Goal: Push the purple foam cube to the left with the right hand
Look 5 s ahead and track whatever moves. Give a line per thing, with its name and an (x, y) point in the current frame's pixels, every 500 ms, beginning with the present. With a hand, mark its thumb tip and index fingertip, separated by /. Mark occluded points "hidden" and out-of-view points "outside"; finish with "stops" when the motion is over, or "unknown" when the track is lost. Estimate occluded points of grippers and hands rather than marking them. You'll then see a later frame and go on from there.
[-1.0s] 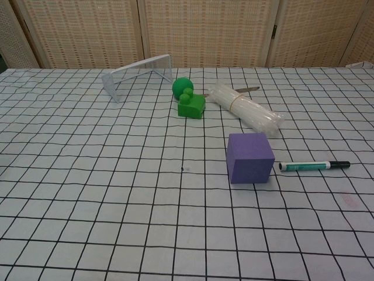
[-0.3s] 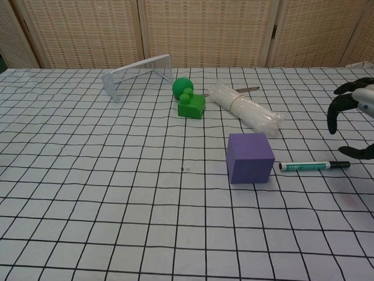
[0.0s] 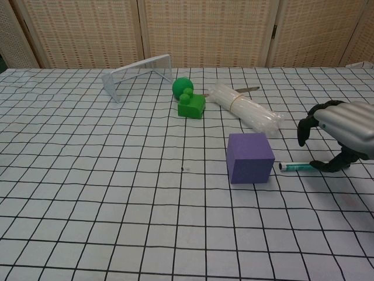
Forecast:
purple foam cube: (250, 157) (250, 157) (250, 157) (250, 157) (250, 157) (250, 157) (250, 157) (238, 159) (208, 161) (175, 163) (148, 166)
green and white marker: (314, 166) (314, 166) (314, 166) (316, 170) (319, 173) (325, 170) (321, 156) (296, 156) (261, 158) (227, 159) (198, 161)
right robot hand: (310, 163)/(302, 146) (313, 172)/(302, 152) (306, 174)/(300, 161) (299, 177)/(299, 167) (303, 179)/(303, 169) (311, 176)/(310, 166) (303, 161)/(304, 151) (279, 162)/(279, 152) (244, 165)/(244, 154) (213, 166)/(213, 155) (187, 168)/(187, 157)

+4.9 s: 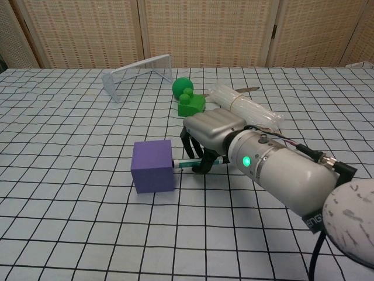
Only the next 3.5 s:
purple foam cube: (153, 166) (127, 167) (106, 173) (91, 177) stops
green and white marker: (203, 162) (177, 157) (157, 165) (142, 168) (171, 155) (257, 163) (311, 168) (304, 162)
right robot hand: (192, 169)/(192, 158) (167, 165)/(166, 154) (148, 172)/(146, 161) (134, 175)/(133, 164) (162, 162)/(161, 151) (243, 169)/(242, 159) (307, 176)/(294, 147) (320, 173)/(290, 118)

